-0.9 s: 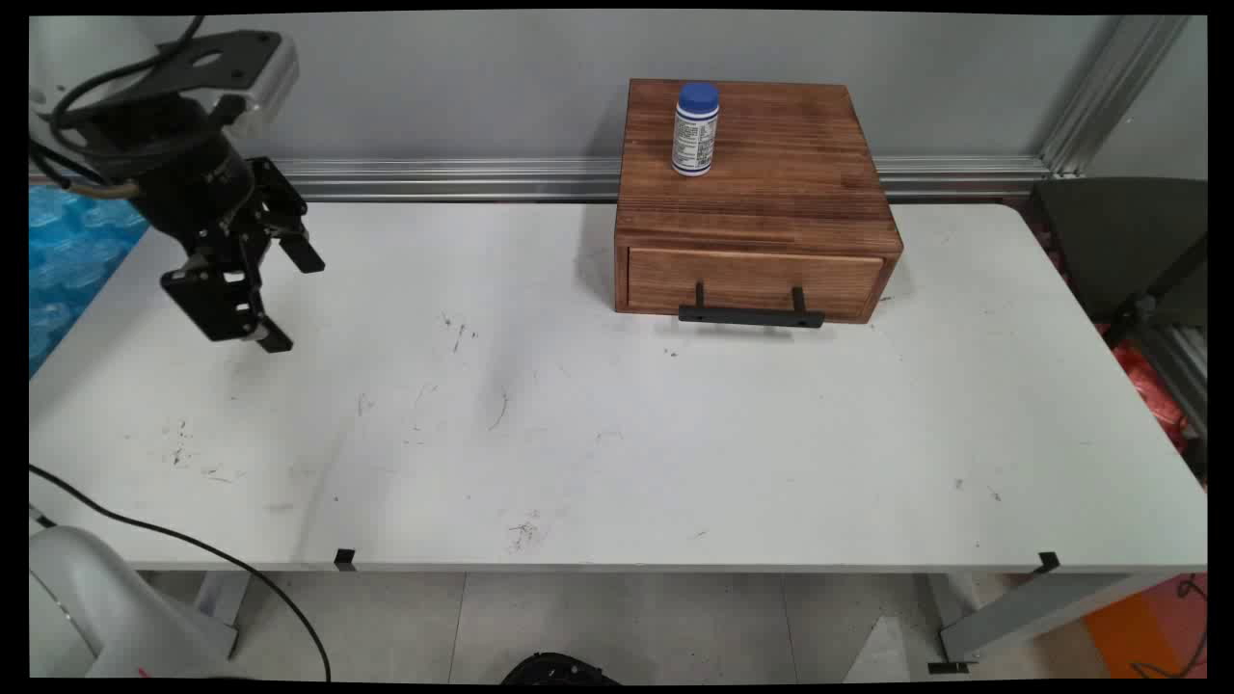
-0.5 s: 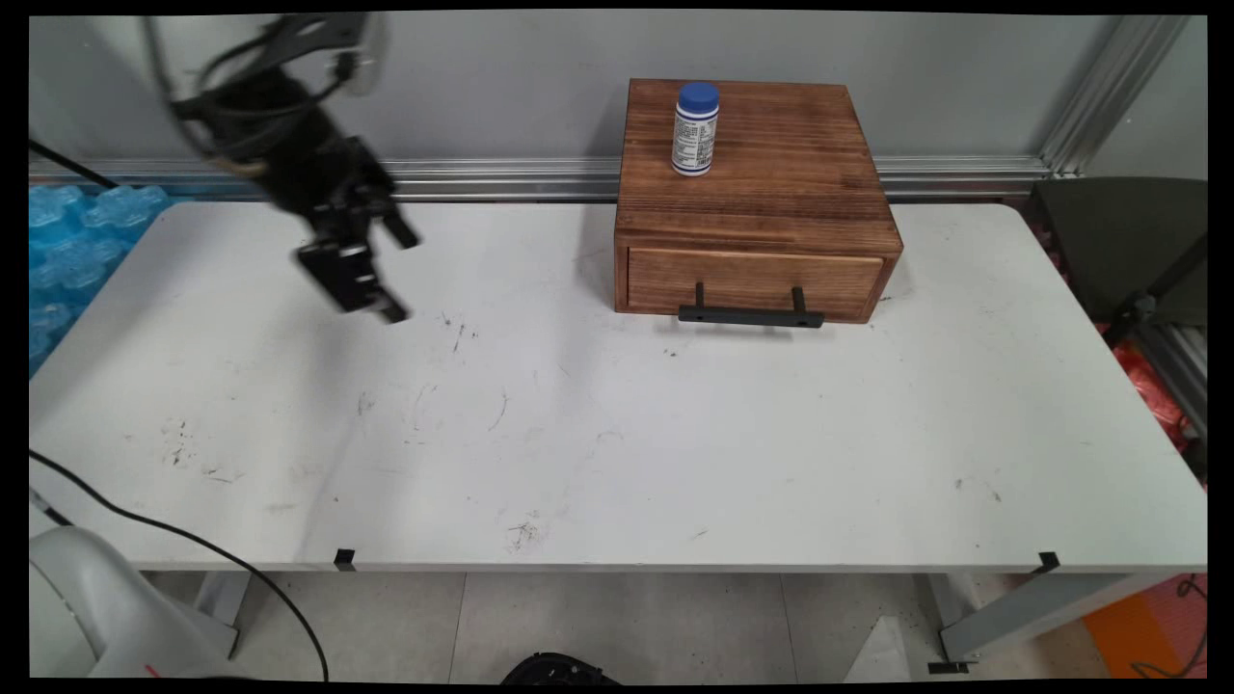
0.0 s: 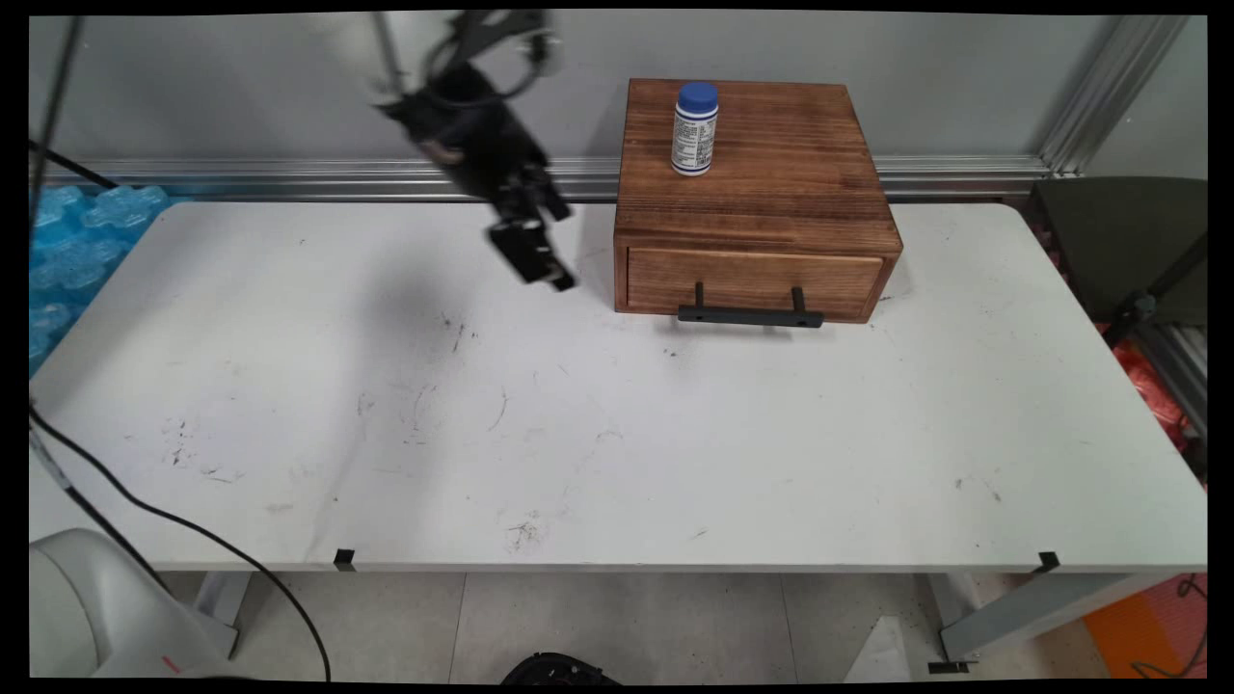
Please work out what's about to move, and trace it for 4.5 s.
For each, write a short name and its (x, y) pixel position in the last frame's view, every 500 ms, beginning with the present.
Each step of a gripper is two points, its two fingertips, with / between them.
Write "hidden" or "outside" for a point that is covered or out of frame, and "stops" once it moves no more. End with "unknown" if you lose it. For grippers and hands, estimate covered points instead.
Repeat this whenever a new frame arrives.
wooden drawer with black handle: (746, 212) (746, 212) (746, 212) (746, 212) (746, 213) (747, 218) (749, 239) (752, 264) (756, 293) (759, 329)
black robot gripper: (565, 283)/(563, 214) (668, 292)/(659, 223) (715, 321)/(709, 254) (741, 356)/(733, 287) (752, 374)/(744, 306) (761, 394)/(751, 323) (768, 425)/(756, 350) (775, 462)/(759, 381) (781, 511)/(764, 420) (790, 570)/(771, 473)

